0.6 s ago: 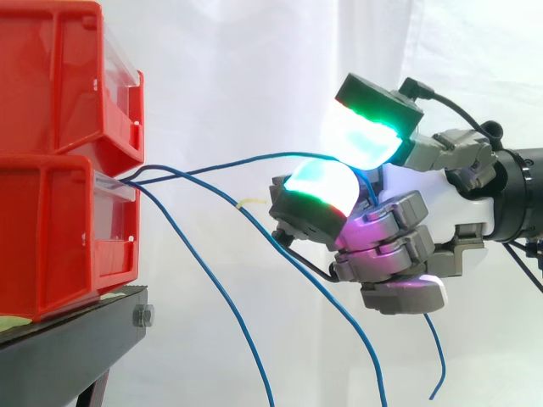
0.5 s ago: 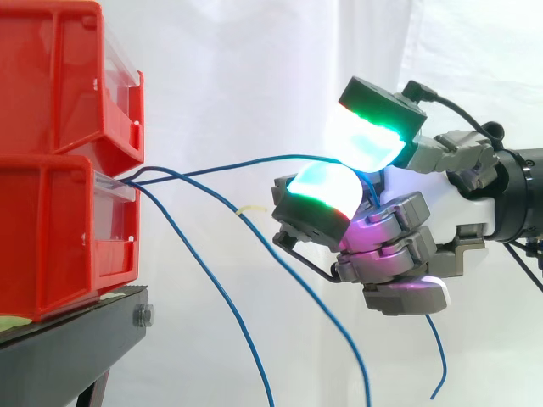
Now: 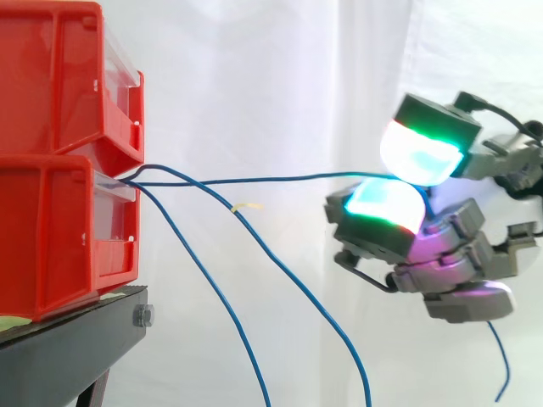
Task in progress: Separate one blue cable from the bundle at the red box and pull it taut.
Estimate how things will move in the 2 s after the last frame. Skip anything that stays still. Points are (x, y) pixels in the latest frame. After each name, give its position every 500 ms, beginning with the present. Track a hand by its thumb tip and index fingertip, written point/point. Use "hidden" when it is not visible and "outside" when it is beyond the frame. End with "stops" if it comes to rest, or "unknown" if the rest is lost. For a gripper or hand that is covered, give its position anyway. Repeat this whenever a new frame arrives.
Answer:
thin blue cable: (365, 175) (361, 226) (337, 230) (329, 235) (328, 237)
blue cable with yellow tie: (275, 258) (253, 257) (242, 244) stops
robot hand with glowing fingertips: (411, 178)/(393, 182) (440, 241)/(422, 244) (477, 262)/(458, 265) (478, 273)/(458, 276) (477, 276)/(456, 278)

